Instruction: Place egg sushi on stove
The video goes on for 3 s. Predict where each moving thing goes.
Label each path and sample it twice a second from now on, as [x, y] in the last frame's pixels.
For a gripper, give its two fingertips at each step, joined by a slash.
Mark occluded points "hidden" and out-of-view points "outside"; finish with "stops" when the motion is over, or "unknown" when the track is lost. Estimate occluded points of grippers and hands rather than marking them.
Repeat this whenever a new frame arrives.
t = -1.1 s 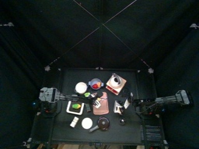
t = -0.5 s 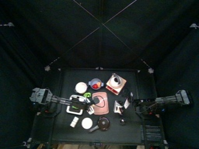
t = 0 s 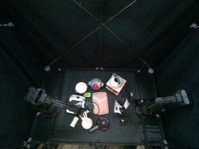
robot's left gripper: [86, 110]/[88, 116] [79, 110]/[80, 116] [76, 110]/[77, 116] [75, 109]/[77, 114] stops

